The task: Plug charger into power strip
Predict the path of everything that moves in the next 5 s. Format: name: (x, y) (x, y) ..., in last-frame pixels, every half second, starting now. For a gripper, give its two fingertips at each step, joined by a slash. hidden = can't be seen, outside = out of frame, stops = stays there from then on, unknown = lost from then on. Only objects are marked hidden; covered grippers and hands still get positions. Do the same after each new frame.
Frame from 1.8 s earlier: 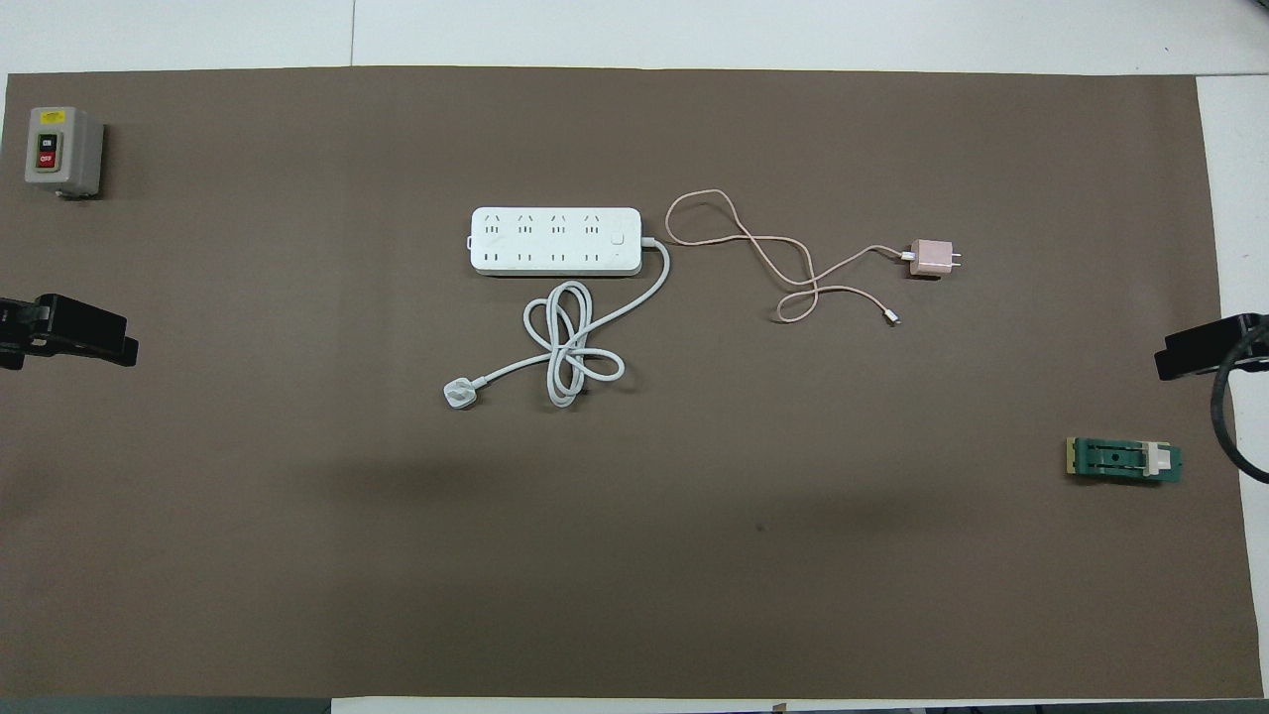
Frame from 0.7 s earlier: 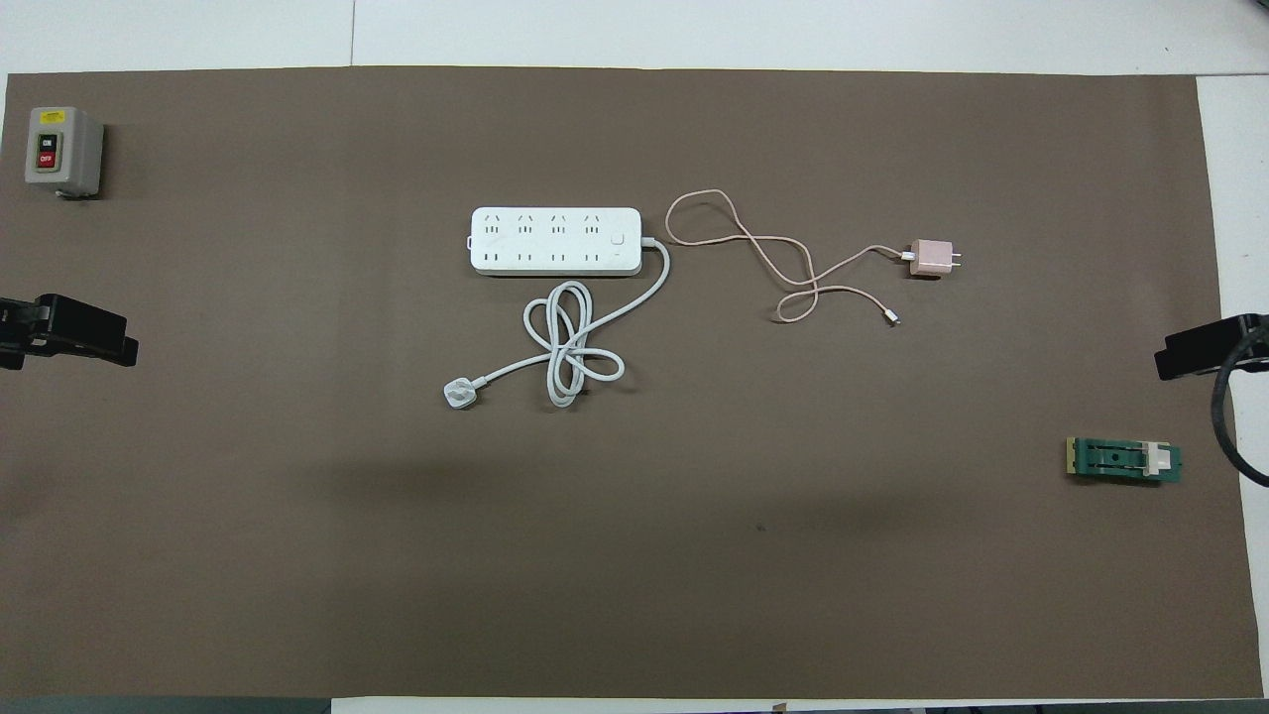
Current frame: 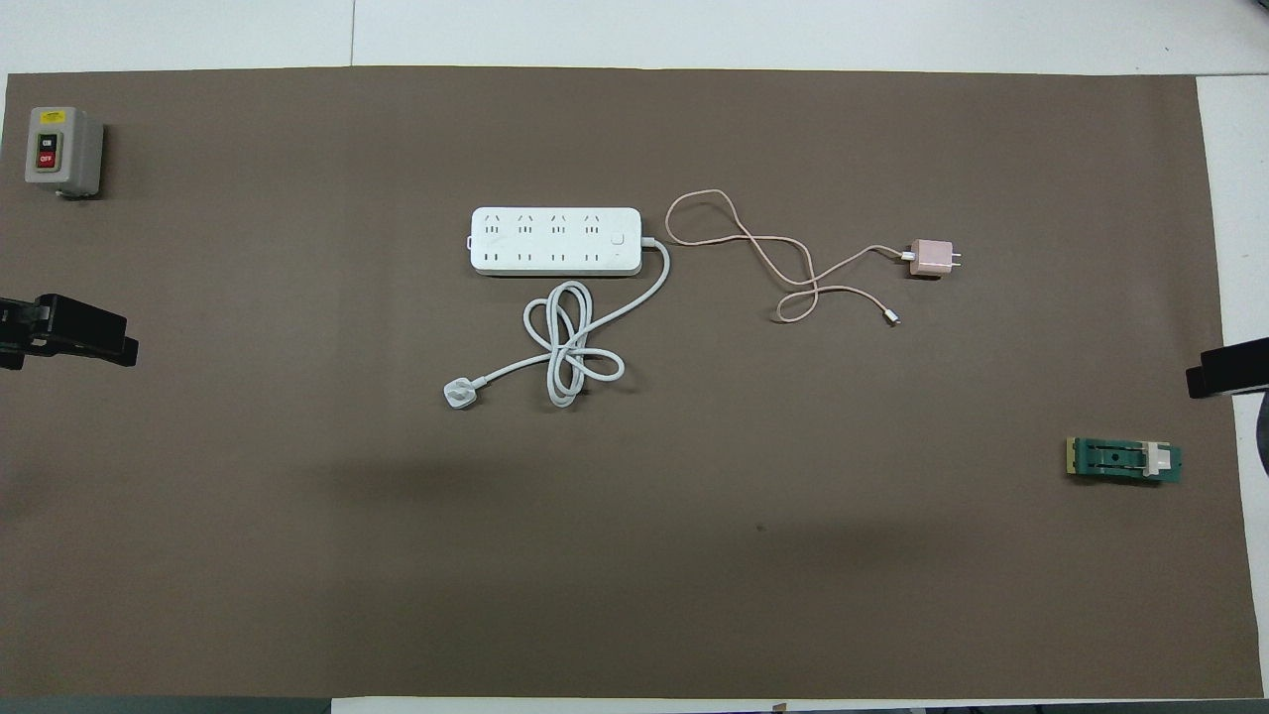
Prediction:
pink charger with cable: (932, 258) (932, 258) (932, 258) (932, 258) (932, 258) (932, 258) (932, 258) (932, 258) (930, 260) (930, 260) (906, 254)
robot's right gripper: outside/(1177, 372) (1162, 389)/(1104, 308) (1050, 344)/(1026, 266) (990, 315)/(977, 244) (965, 298)/(954, 229) (948, 301)/(936, 235) (934, 300)/(923, 235) (934, 299)/(922, 235) (927, 280)/(921, 244) (921, 280)/(914, 244) (886, 260)/(876, 219)

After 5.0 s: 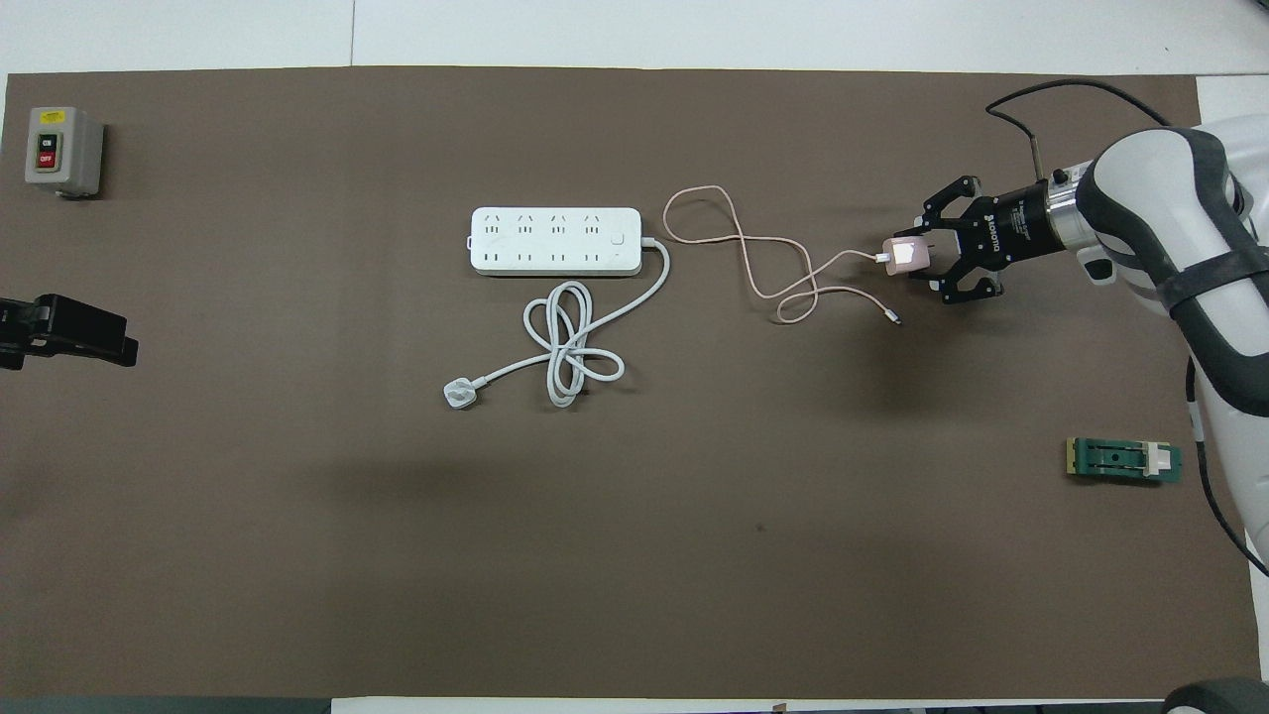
pink charger with cable: (906, 254) (724, 223) (599, 233) (561, 254) (531, 270) (526, 280) stops
robot's left gripper: (124, 354)/(17, 358) (124, 354)/(17, 358) (120, 355)/(13, 361) (166, 359)/(69, 364) (256, 308)/(205, 317) (311, 270)/(288, 295) (353, 231)/(352, 270) (441, 256)/(445, 290) (471, 292)/(476, 323) (503, 271)/(510, 305) (520, 268)/(525, 302)
robot's right gripper: (886, 260)/(876, 218) (716, 254)/(710, 207) (568, 275)/(566, 226) (534, 300)/(532, 252) (537, 300)/(535, 252) (533, 312)/(532, 265) stops

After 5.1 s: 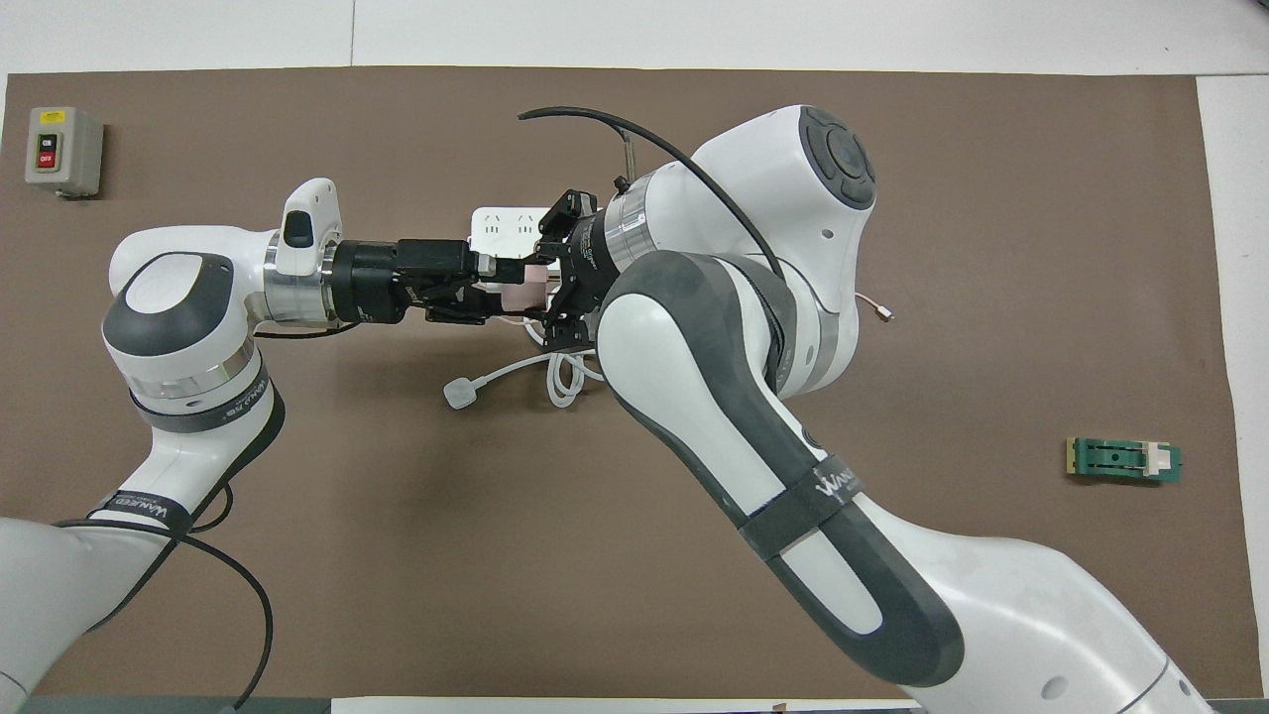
pink charger with cable: (523, 286) (523, 286) (514, 289) (450, 273) (426, 216) hidden hidden hidden hidden hidden hidden
robot's left gripper: (520, 269)/(525, 301) (532, 286)/(532, 295) (522, 292)/(520, 299) (434, 282)/(422, 277) (417, 212)/(403, 197) (427, 178)/(417, 155) (458, 220)/(450, 198) (461, 235)/(455, 213) (475, 248)/(470, 227) (479, 251)/(474, 230) (481, 261)/(477, 240)
robot's right gripper: (530, 315)/(528, 268) (529, 313)/(527, 266) (539, 313)/(539, 245) (657, 264)/(655, 175) (848, 278)/(795, 199) (1046, 276)/(952, 252) (1203, 318)/(1090, 324) (1197, 332)/(1081, 343) (1188, 340)/(1074, 351) (1178, 350)/(1066, 360) (1178, 350)/(1066, 361)

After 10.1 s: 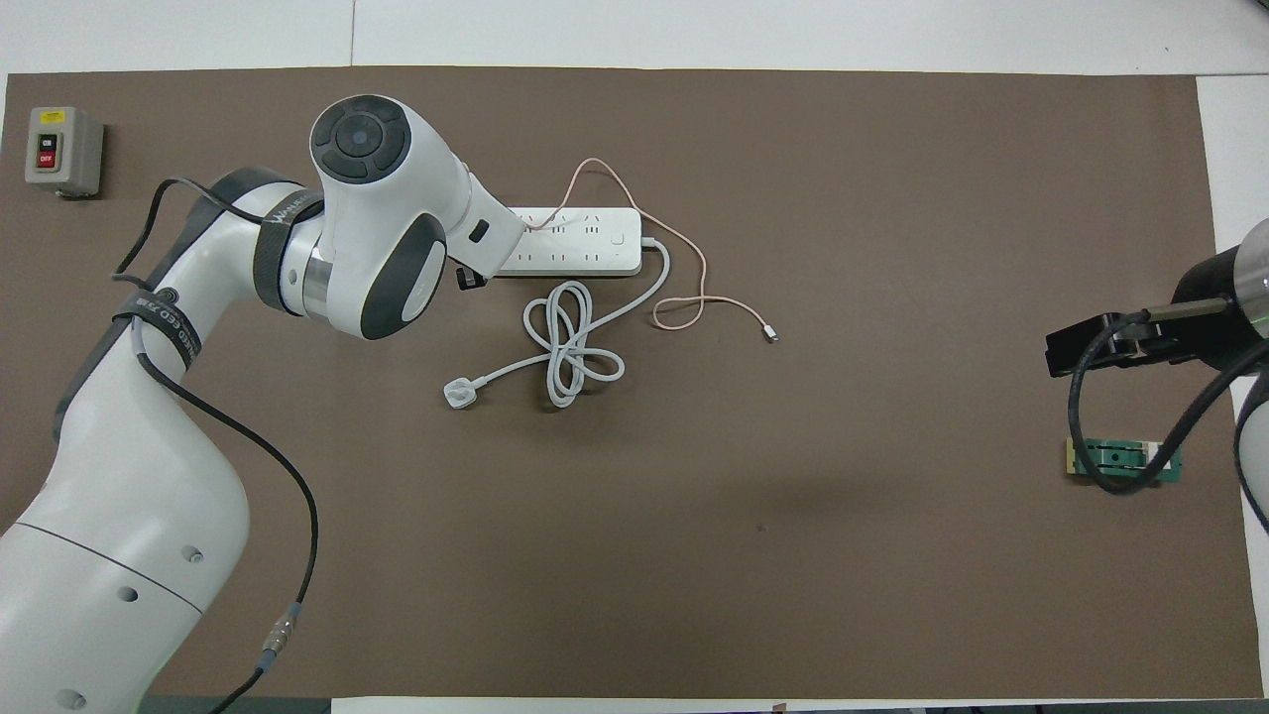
robot's left gripper: (480, 252)/(476, 231) (473, 251)/(469, 230) (478, 263)/(475, 241) (480, 264)/(477, 243) (481, 263)/(477, 242) (481, 264)/(478, 243) (482, 264)/(479, 243) (482, 264)/(481, 243) (483, 265)/(481, 244) (467, 259)/(458, 219) (359, 238)/(319, 159)

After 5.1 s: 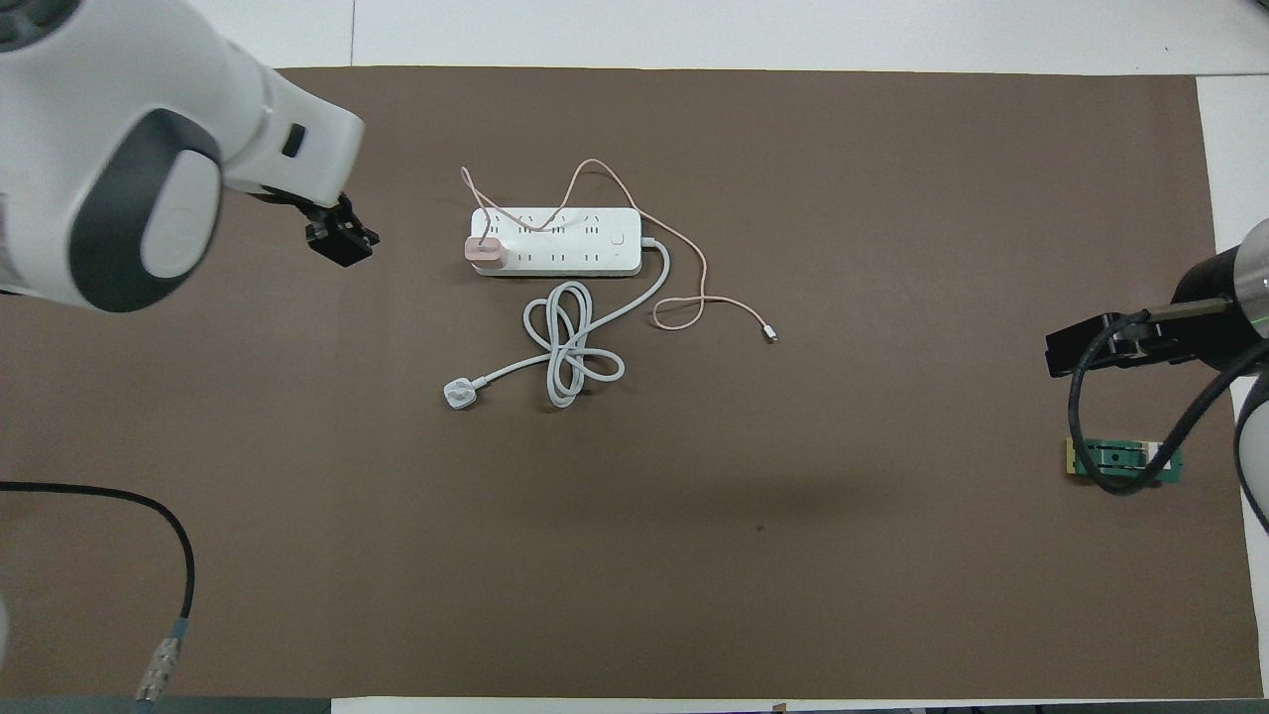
robot's left gripper: (297, 243)/(243, 173) (147, 289)/(52, 270) (118, 284)/(13, 294) (88, 273)/outside (80, 274)/outside (75, 269)/outside (92, 294)/outside (97, 294)/outside (103, 278)/outside (133, 277)/(18, 294) (127, 277)/(12, 294)

